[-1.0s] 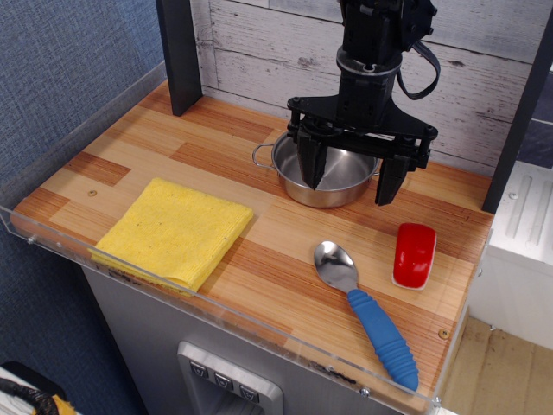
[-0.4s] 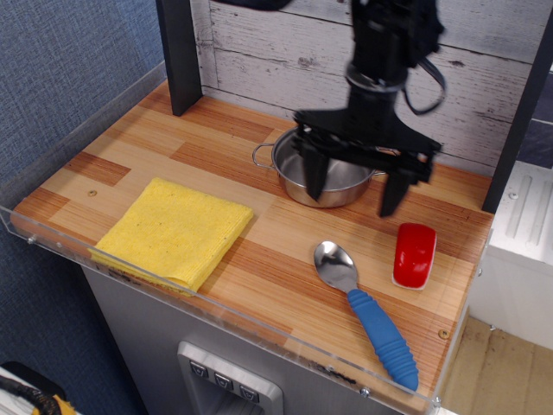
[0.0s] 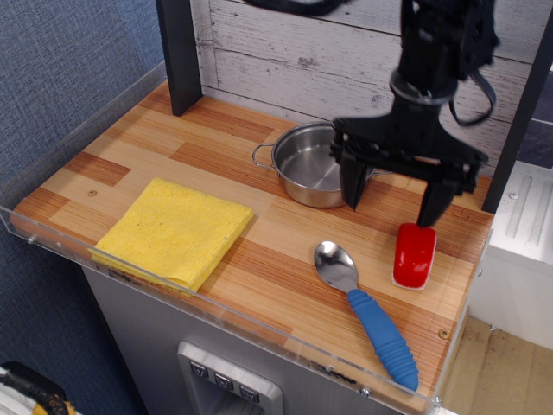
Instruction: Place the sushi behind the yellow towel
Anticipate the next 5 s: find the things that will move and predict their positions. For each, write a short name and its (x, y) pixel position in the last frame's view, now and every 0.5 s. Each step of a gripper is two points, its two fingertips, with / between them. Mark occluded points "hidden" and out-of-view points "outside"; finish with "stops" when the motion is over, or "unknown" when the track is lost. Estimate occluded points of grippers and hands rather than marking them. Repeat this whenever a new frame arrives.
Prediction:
red and white sushi: (414, 256) (414, 256) (414, 256) (415, 256) (421, 259) (407, 225) (392, 192) (329, 160) (241, 144) (176, 132) (167, 137)
black robot gripper: (352, 209)/(424, 227) (371, 228)/(443, 245) (384, 233)/(456, 249) (385, 257)/(453, 273) (393, 269)/(444, 279) (378, 236)/(432, 246) (364, 204)/(419, 212) (300, 173)/(355, 180) (216, 156)/(267, 162) (153, 146)/(202, 149) (145, 150)/(191, 152)

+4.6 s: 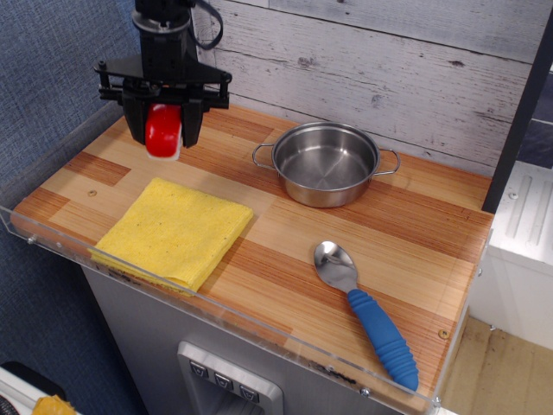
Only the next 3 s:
red and white sushi: (163, 130) (168, 139) (172, 148) (173, 153) stops
black robot gripper: (140, 144)/(189, 147) (146, 151)/(191, 154) (151, 159)/(194, 161) (151, 164)/(196, 164) (151, 153)/(204, 154) (153, 138)/(213, 140) (149, 154)/(219, 157)

